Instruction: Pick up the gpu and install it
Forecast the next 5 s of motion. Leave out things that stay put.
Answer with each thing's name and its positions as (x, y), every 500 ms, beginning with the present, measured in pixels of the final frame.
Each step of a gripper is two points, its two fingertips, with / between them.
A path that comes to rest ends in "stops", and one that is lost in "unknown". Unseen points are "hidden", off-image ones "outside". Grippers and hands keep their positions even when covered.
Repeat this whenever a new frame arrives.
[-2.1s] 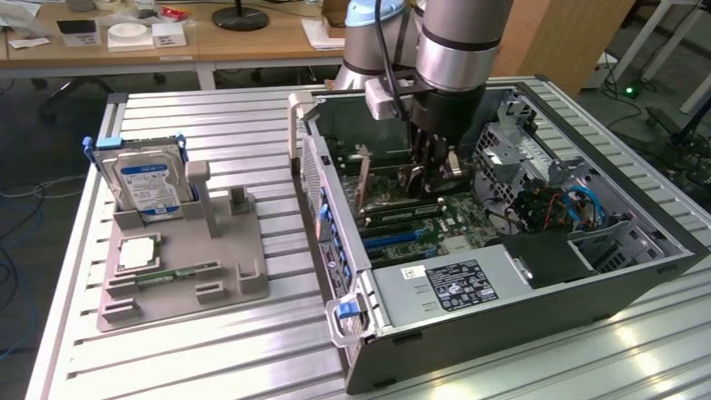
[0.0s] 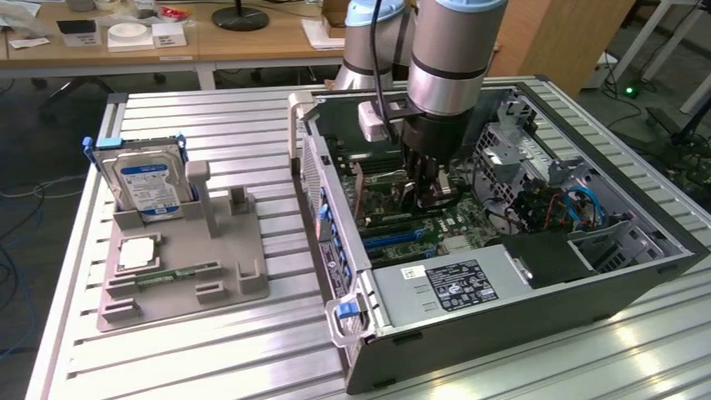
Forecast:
graphics card: (408, 201) (407, 204) (406, 206) (405, 209) (404, 211) (404, 213) (403, 215) (401, 218) (399, 219) stops
gripper: (413, 202)/(418, 212) (412, 203)/(417, 212) (411, 206)/(416, 215) (410, 210)/(414, 219) (409, 214)/(413, 223) (407, 216)/(411, 226) (406, 218)/(410, 228) (405, 221)/(409, 231) (403, 223)/(406, 233) stops

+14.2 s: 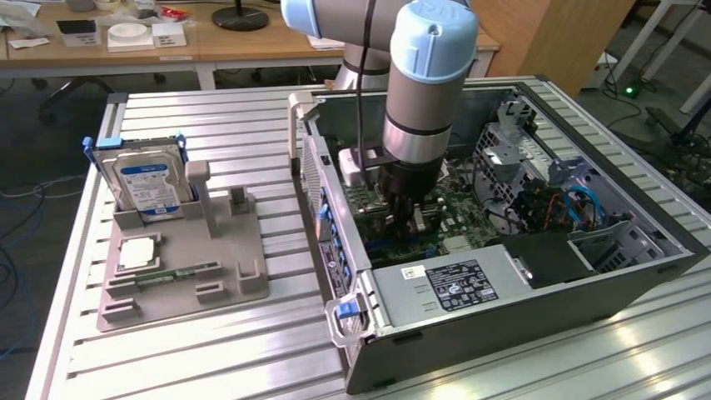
gripper: (395, 231)/(398, 241) (394, 232)/(398, 241) (394, 232)/(398, 241) (394, 232)/(398, 242) (393, 234)/(397, 244) (393, 234)/(397, 244) (393, 233)/(397, 244) (393, 230)/(398, 243) (396, 221)/(401, 234) (398, 213)/(404, 227) (401, 206)/(407, 220)

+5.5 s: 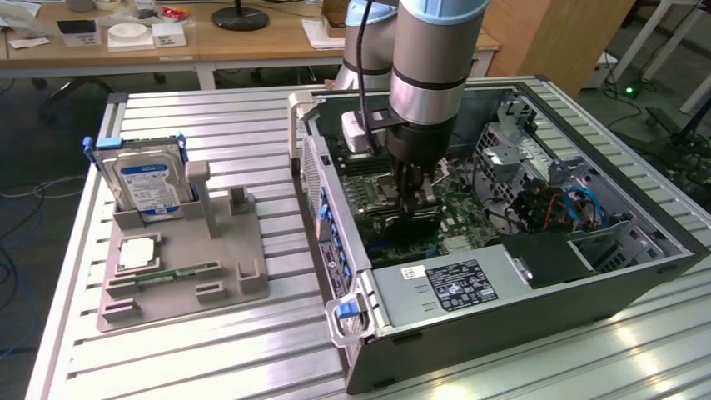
gripper: (402, 209)/(406, 217) (404, 212)/(404, 213) (404, 212)/(404, 213) (404, 212)/(404, 213) (403, 212)/(403, 213) (402, 212)/(402, 212) (395, 213)/(395, 213) (388, 214)/(388, 214) (386, 213)/(386, 214) stops

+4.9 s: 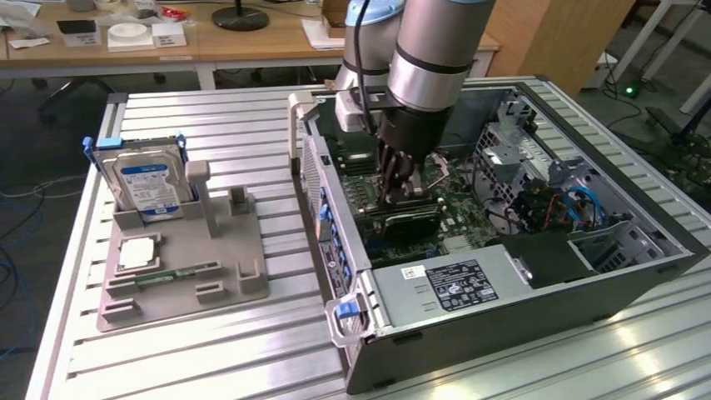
gripper: (385, 208)/(385, 208) (385, 208)/(385, 208) (375, 209)/(375, 209) (368, 208)/(368, 208) (357, 208)/(357, 209) (349, 210)/(349, 210) (347, 210)/(348, 210) (352, 209)/(352, 209) (353, 204)/(353, 204) stops

